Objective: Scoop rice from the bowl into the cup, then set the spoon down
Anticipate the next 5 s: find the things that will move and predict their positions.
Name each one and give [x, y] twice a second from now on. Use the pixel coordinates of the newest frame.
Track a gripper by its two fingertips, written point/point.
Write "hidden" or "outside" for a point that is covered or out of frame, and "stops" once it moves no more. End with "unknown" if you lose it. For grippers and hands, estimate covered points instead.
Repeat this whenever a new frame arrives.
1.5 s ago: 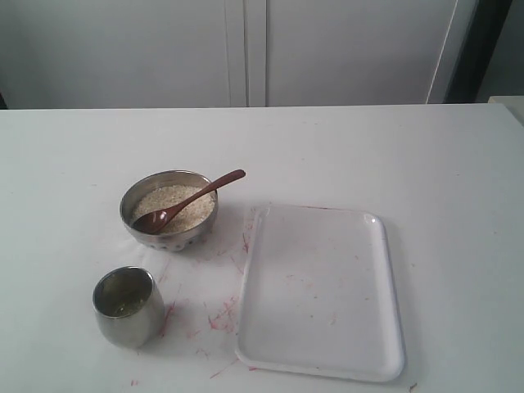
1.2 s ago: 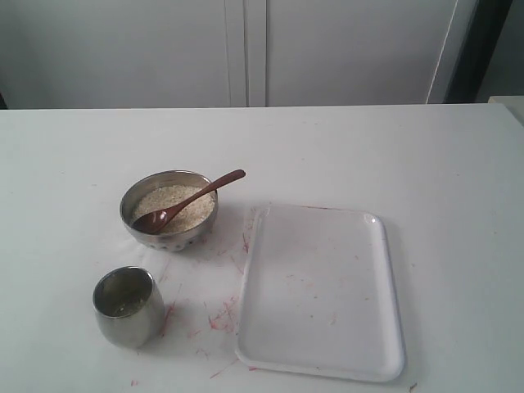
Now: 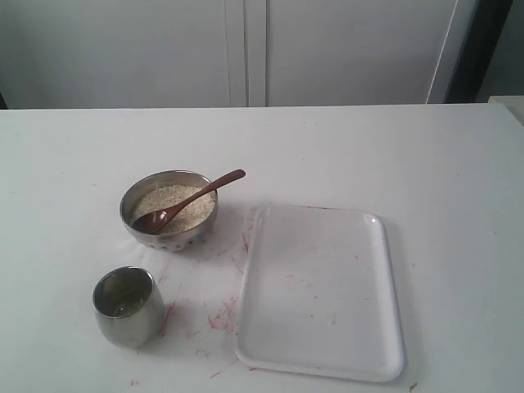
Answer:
robot's right gripper: outside outside outside outside outside outside outside [282, 40]/[282, 40] [275, 89]/[275, 89] [290, 101]/[290, 101] [284, 110]/[282, 80]

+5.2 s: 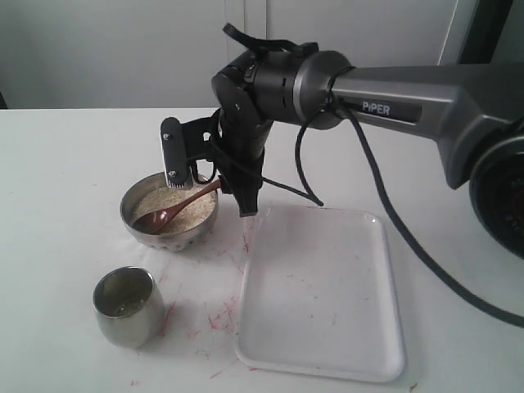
wooden spoon: [185, 203] [185, 203] [185, 203] [185, 201] [185, 202] [184, 202] [183, 198] [182, 196] [182, 197] [182, 195] [182, 190]
robot's right gripper: [284, 119]/[282, 87] [281, 124]/[278, 92] [280, 130]/[277, 102] [277, 121]/[275, 103] [277, 123]/[274, 103] [277, 135]/[275, 111] [270, 116]/[270, 96] [273, 120]/[273, 100] [274, 124]/[275, 104] [276, 119]/[275, 106] [278, 119]/[278, 112]

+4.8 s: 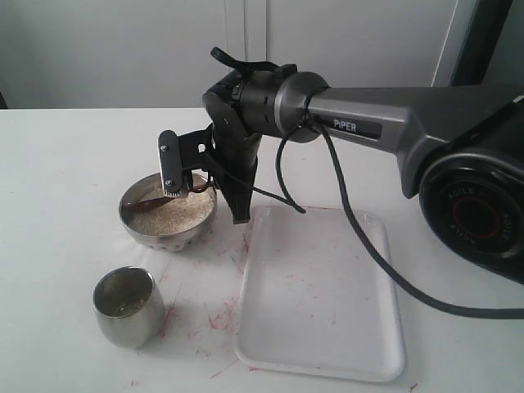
wooden spoon: [182, 194] [183, 185] [182, 175] [180, 176] [186, 191] [196, 205] [205, 199] [201, 196] [201, 196] [205, 199] [205, 196]
robot's right gripper: [278, 120]/[277, 109] [282, 113]/[282, 106] [283, 89]/[282, 81] [284, 94]/[283, 87] [284, 98]/[283, 90] [295, 119]/[294, 112] [306, 111]/[304, 104] [298, 102]/[296, 95] [303, 107]/[301, 100] [304, 101]/[301, 94] [309, 96]/[307, 88]

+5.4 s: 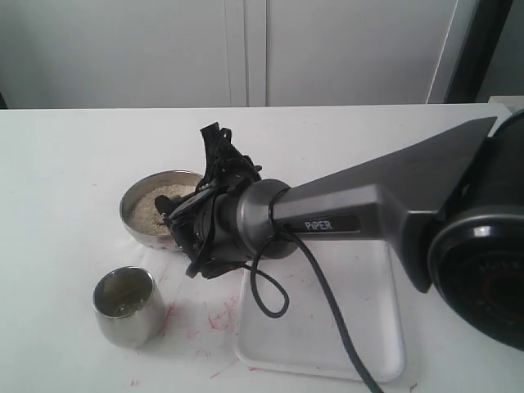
wooden spoon: [206, 192] [208, 180] [206, 170] [211, 169] [214, 173] [217, 179] [217, 194] [208, 200] [199, 226] [190, 252] [193, 249]
robot's right gripper: [298, 107]/[296, 100] [299, 94]/[296, 87] [298, 82]/[294, 75] [307, 71]/[304, 64] [311, 96]/[309, 89] [315, 100]/[316, 92] [317, 118]/[317, 110] [311, 121]/[312, 113] [291, 149]/[291, 141] [293, 157]/[291, 149] [297, 137]/[294, 128]

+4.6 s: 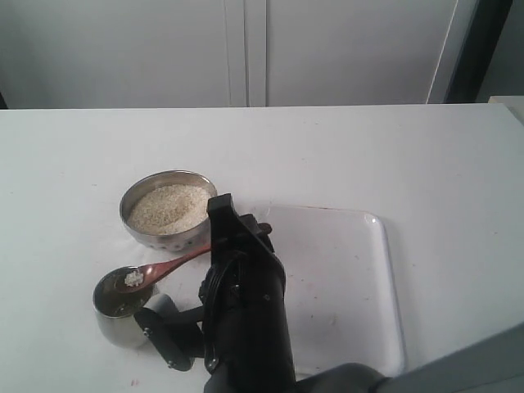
wooden spoon: [188, 257] [194, 247] [185, 250] [176, 247] [172, 239] [170, 234] [157, 223] [149, 218] [159, 204] [186, 190] [205, 191]
robot's right gripper: [293, 155]/[291, 147] [298, 135]/[294, 126] [286, 125]/[282, 117] [276, 128]/[271, 121] [272, 108]/[265, 101] [267, 113]/[260, 107] [251, 91]/[243, 84] [241, 82]/[232, 76] [249, 78]/[241, 71] [292, 92]/[290, 81] [359, 147]/[365, 138]

